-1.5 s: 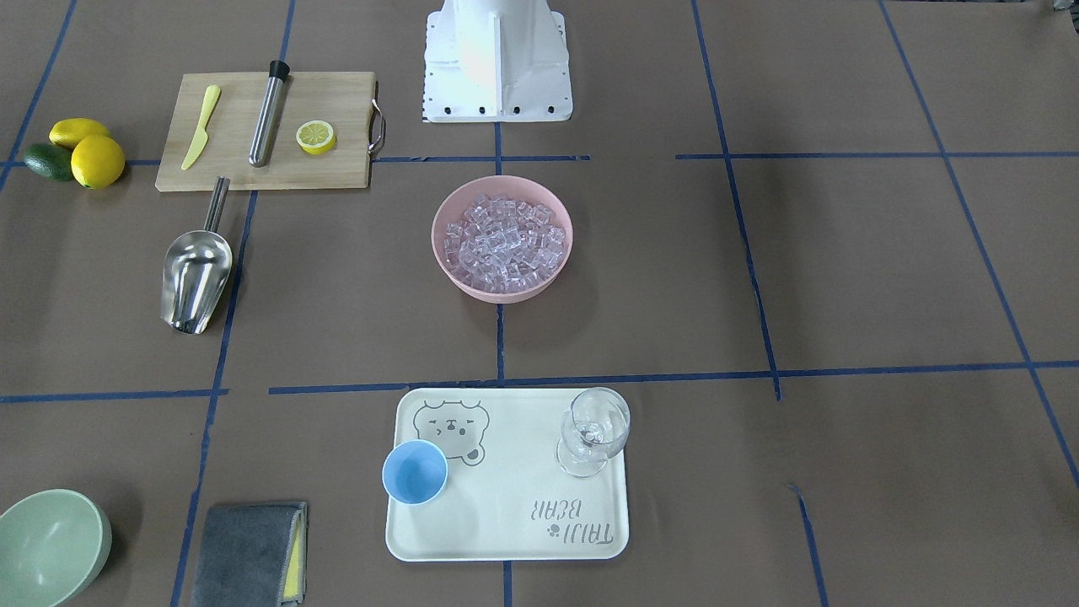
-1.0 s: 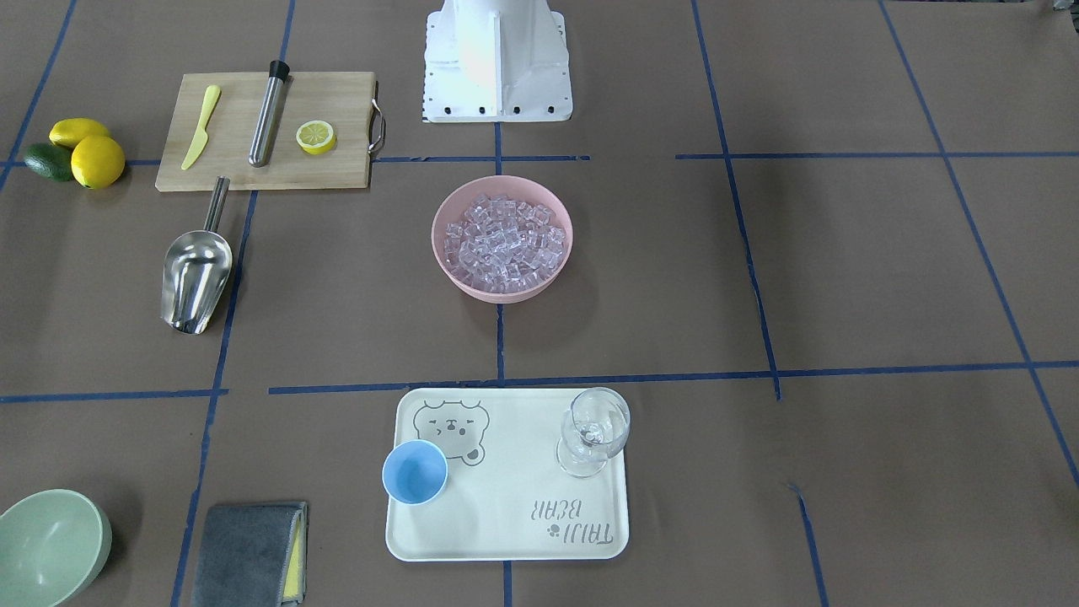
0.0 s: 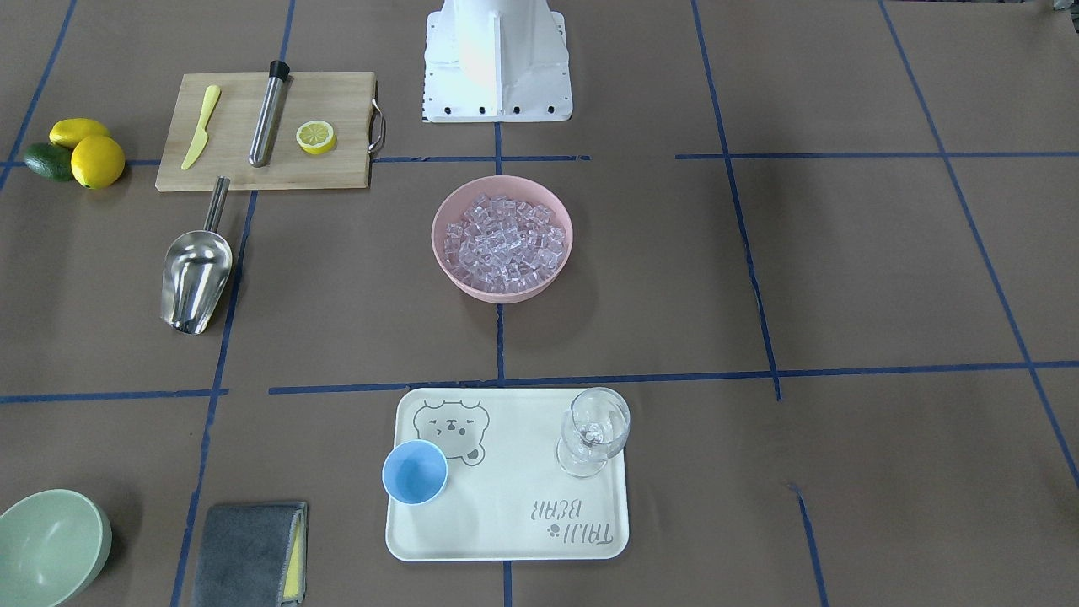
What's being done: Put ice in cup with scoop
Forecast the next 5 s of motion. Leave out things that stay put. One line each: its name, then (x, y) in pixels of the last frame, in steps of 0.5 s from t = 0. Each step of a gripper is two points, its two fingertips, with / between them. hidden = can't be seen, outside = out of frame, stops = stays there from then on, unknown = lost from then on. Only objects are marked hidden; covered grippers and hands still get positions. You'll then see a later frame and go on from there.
robot's left gripper: outside outside outside (1045, 345)/(972, 307) (838, 345)/(791, 290) (708, 321)/(685, 266) (622, 305)/(609, 253) (588, 297)/(577, 249) stops
robot's right gripper: outside outside outside outside outside outside (13, 270)/outside (90, 253)/(16, 259) (160, 224)/(95, 223) (214, 207)/(156, 203) (248, 195)/(199, 193)

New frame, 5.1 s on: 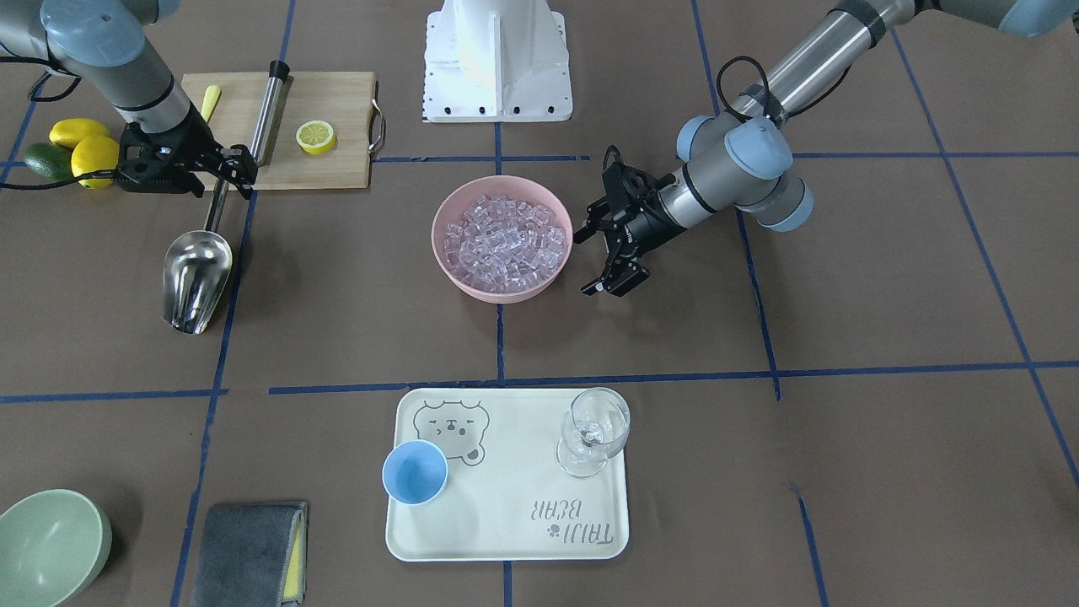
metal ice scoop: (199, 268) (200, 268) (200, 268) (194, 275) (213, 263) (247, 250) (293, 236) (329, 223) (380, 206) (417, 193) (434, 187)
robot's right gripper: (250, 194)/(203, 192) (247, 193)/(216, 192) (239, 193)/(222, 193) (229, 198)/(216, 198) (228, 185)/(214, 186) (245, 179)/(230, 183) (266, 175)/(253, 182) (291, 166)/(279, 175) (326, 141)/(314, 151) (346, 128)/(336, 138) (368, 117)/(357, 126)

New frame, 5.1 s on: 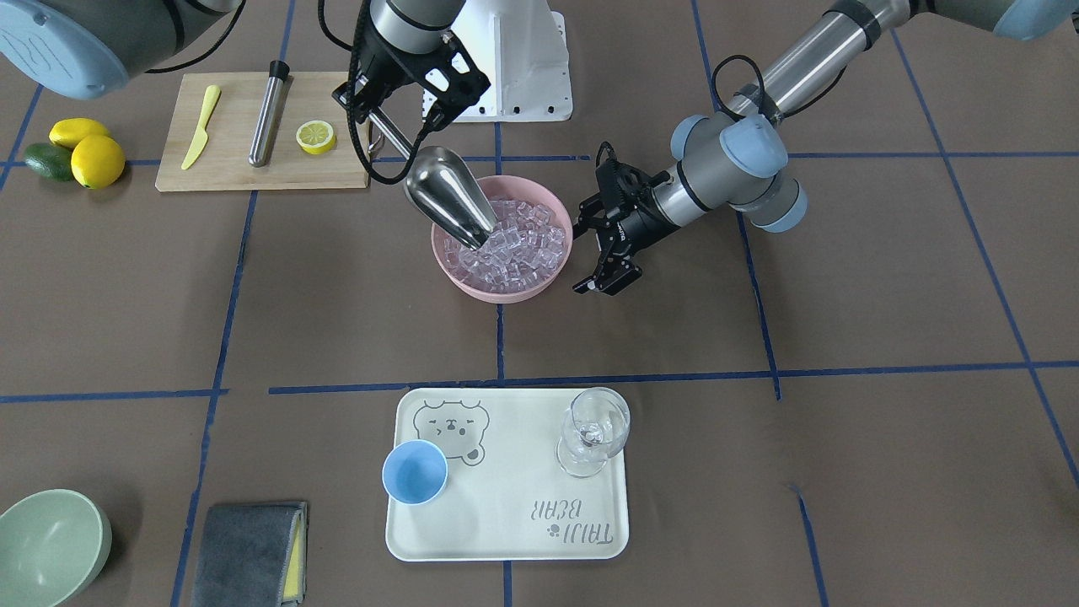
metal ice scoop: (438, 185) (451, 185) (449, 182) (447, 178) (451, 181) (465, 196) (478, 210) (486, 218) (481, 214) (464, 220) (429, 238)
small batch of clear ice cubes: (502, 236) (502, 236) (502, 236) (502, 236) (506, 238) (516, 241) (525, 245) (529, 246) (524, 242) (504, 250) (462, 276)
robot's right gripper: (369, 111)/(358, 120) (388, 103)/(377, 112) (389, 94)/(379, 102) (386, 88)/(376, 97) (392, 99)/(383, 108) (411, 130)/(402, 139) (413, 156)/(405, 166) (411, 174)/(403, 183) (394, 172)/(387, 181) (385, 175)/(377, 184) (373, 175)/(361, 184)

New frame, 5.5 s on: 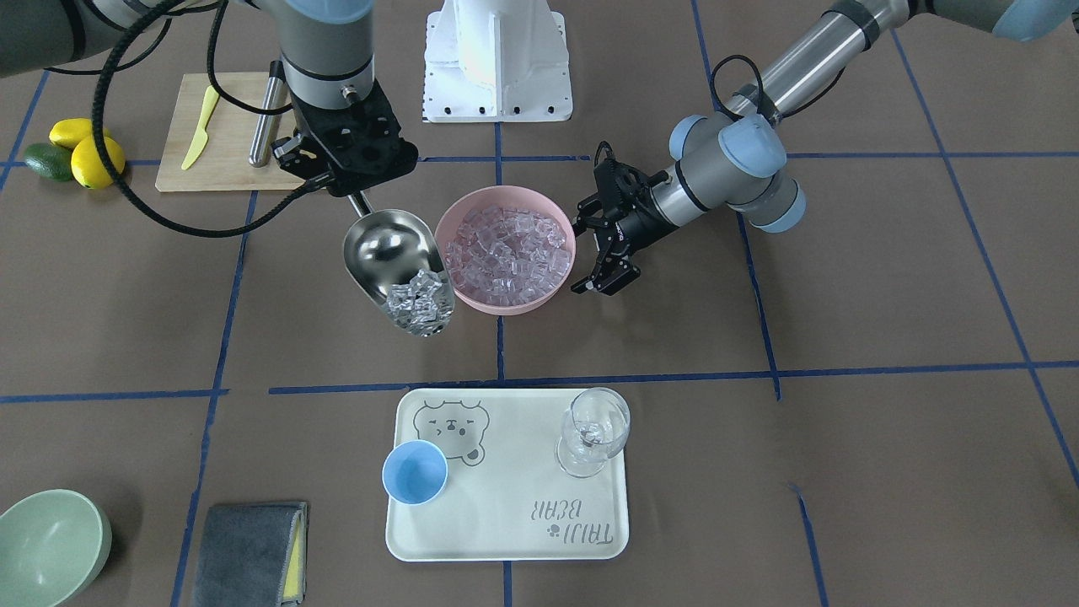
metal ice scoop: (391, 258) (347, 311) (341, 350) (341, 386) (335, 384) (330, 380) (323, 380) (317, 383) stops
small batch of clear ice cubes: (418, 303) (365, 361) (361, 399) (362, 434) (361, 428) (360, 420) (357, 422) (364, 436) (390, 451) (417, 467) (428, 474)
robot's right gripper: (355, 176)/(339, 182) (329, 207)/(311, 212) (310, 253)/(292, 258) (299, 283)/(282, 289) (281, 283)/(264, 291) (264, 272)/(247, 281) (240, 267)/(223, 278) (229, 270)/(211, 282) (211, 267)/(195, 281) stops

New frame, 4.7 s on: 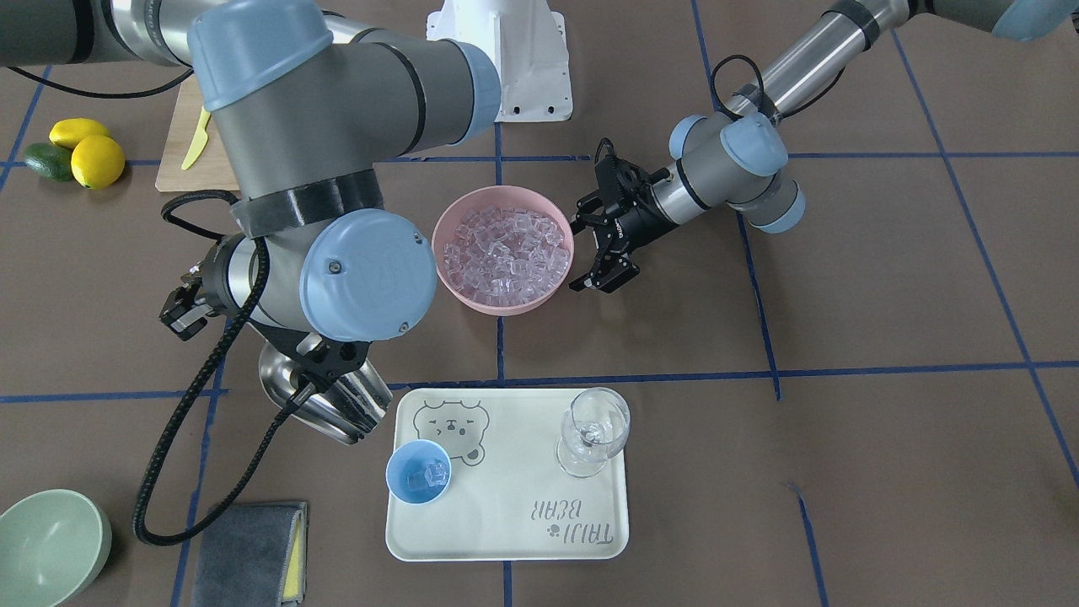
metal ice scoop: (314, 376) (314, 379) (308, 378) (213, 322) (132, 273) (152, 272) (172, 271) (191, 270) stops
robot's right gripper: (213, 266)/(196, 281) (214, 265)/(197, 279) (221, 259)/(202, 272) (212, 229)/(190, 236) (149, 160)/(128, 162) (159, 170)/(141, 171) (201, 191)/(186, 191) (218, 191)/(204, 191) (223, 191)/(209, 191) (241, 198)/(194, 198) (208, 241)/(140, 244)

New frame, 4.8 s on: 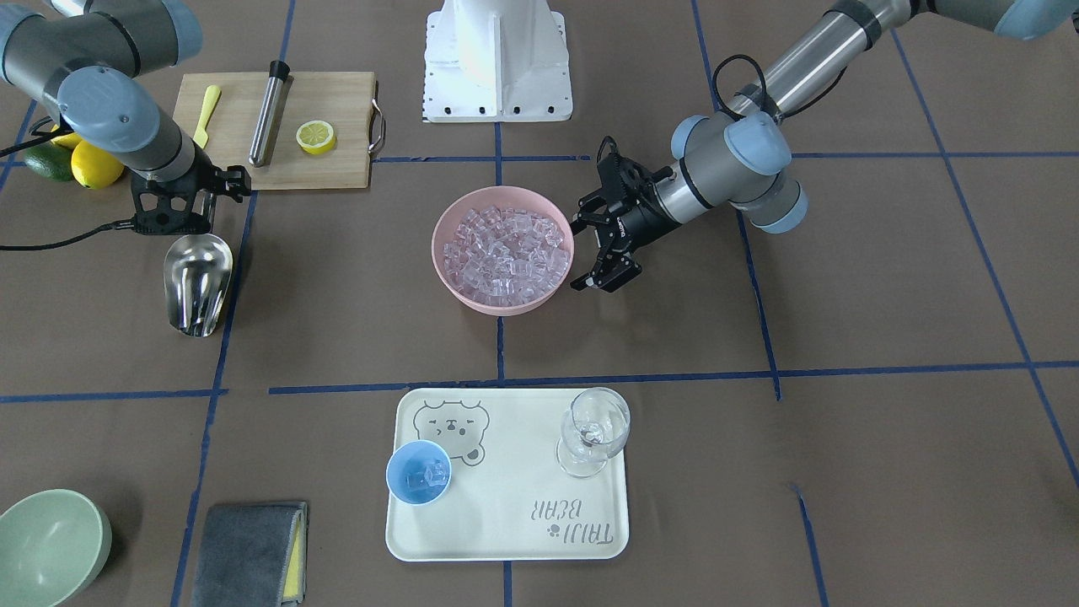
robot's left gripper: (572, 291)/(561, 242) (587, 299)/(574, 250) (672, 337)/(649, 285) (854, 383)/(813, 329) outside/(1016, 334) outside outside outside outside stops
robot's right gripper: (229, 227)/(165, 228) (118, 252)/(41, 262) outside outside stops

